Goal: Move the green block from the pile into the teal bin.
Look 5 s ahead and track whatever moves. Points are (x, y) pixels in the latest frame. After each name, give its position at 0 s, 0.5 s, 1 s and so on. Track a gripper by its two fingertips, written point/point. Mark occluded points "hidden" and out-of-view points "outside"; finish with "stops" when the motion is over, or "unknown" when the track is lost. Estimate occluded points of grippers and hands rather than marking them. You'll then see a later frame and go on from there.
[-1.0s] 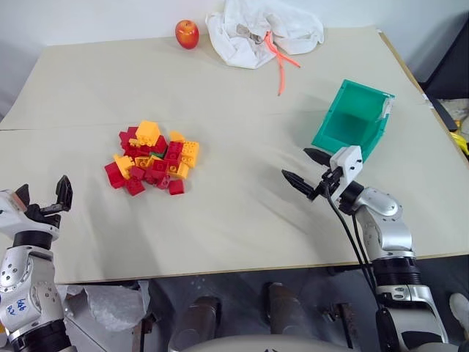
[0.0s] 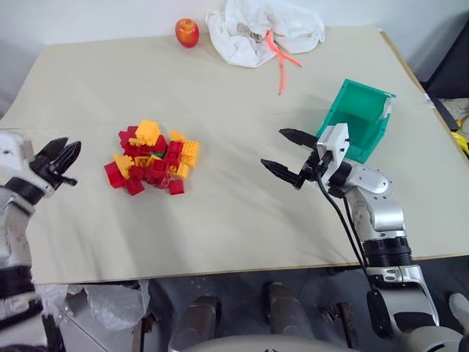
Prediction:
green block: (157, 153) (157, 153) (158, 149) (155, 150) (155, 150) (155, 150) (167, 152) stops
yellow cube block: (148, 133) (144, 133) (218, 195) (207, 202) stops
long yellow block: (190, 153) (186, 153) (215, 145) stops
small red block: (159, 144) (155, 145) (210, 179) (208, 183) stops
small red block: (175, 148) (171, 149) (193, 142) stops
small red block: (172, 158) (169, 159) (196, 157) (195, 155) (195, 155) (195, 155) (200, 155) stops
left gripper: (67, 138)/(81, 142) (136, 125)/(138, 131) (185, 147)/(187, 151) (122, 153)/(126, 155) (128, 138)/(150, 156) (156, 146)/(166, 154) (155, 143)/(160, 147) (169, 137)/(172, 141) (181, 140)/(187, 146) (181, 142)/(189, 150) (171, 147)/(180, 158)
right gripper: (278, 131)/(260, 160) (273, 144)/(260, 177) (270, 146)/(259, 180) (270, 152)/(264, 186) (261, 144)/(254, 177) (260, 144)/(251, 178) (263, 144)/(254, 178) (272, 141)/(262, 174) (271, 140)/(261, 173) stops

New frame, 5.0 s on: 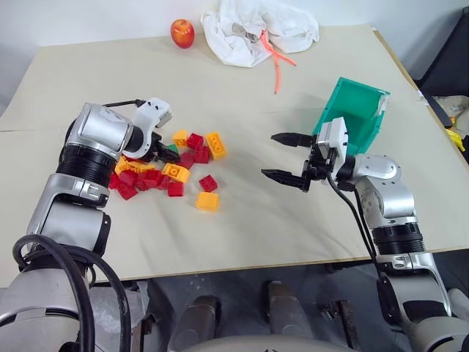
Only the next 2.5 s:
green block: (169, 152) (191, 127) (278, 180) (284, 179) (290, 178) (300, 166)
left gripper: (171, 147)/(180, 158) (188, 125)/(193, 136) (276, 177)/(276, 191) (246, 166)/(251, 190) (217, 156)/(226, 189) (197, 146)/(209, 186)
right gripper: (270, 137)/(261, 171) (281, 136)/(270, 169) (320, 153)/(306, 184) (310, 158)/(296, 184) (300, 164)/(286, 185) (298, 158)/(283, 174)

